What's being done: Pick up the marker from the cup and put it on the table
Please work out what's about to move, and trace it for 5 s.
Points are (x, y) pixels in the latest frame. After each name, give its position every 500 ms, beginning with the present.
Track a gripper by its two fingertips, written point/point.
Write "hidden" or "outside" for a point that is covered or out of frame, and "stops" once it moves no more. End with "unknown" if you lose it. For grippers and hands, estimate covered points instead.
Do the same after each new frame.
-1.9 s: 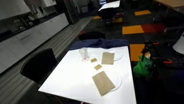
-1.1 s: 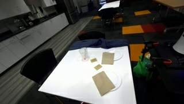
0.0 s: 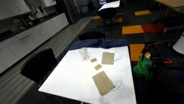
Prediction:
gripper: outside (85, 11)/(71, 12) (87, 20)/(75, 21) (91, 28)/(79, 30) (91, 29)/(79, 30) (92, 33)/(81, 34) (88, 38)/(78, 38) (87, 41)/(78, 41) (87, 44)/(79, 44) (87, 46)/(80, 46) (86, 48)/(79, 48)

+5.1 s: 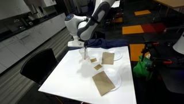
gripper: (86, 48)/(79, 48) (85, 49)/(79, 48) (85, 49)/(80, 48) (84, 48)/(80, 48) (84, 49)/(80, 49) (83, 48)/(78, 48) (85, 44)/(80, 45) (88, 44)/(83, 46) (88, 46)/(84, 48) (89, 48)/(84, 49) (88, 49)/(84, 50)

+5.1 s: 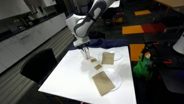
white marker with red cap: (86, 54) (86, 54) (86, 54) (85, 53) (82, 50) (80, 48) (83, 52) (86, 56) (88, 60) (89, 65) (90, 67)
gripper: (88, 49)/(84, 51) (87, 49)/(82, 51) (87, 49)/(83, 51) (85, 50)/(83, 50) (81, 46)/(79, 46) (77, 39)/(75, 40) (76, 41)/(74, 42) (83, 49)/(81, 50) (86, 57)/(84, 58) (86, 61)/(85, 62) (87, 62)/(86, 64)

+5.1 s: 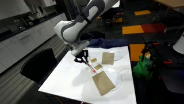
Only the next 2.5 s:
white marker with red cap: (91, 67) (92, 70) (92, 71) stops
gripper: (88, 62)/(86, 64) (89, 63)/(86, 66) (87, 59)/(80, 66) (80, 48)/(71, 55) (77, 38)/(67, 44) (80, 32)/(70, 38)

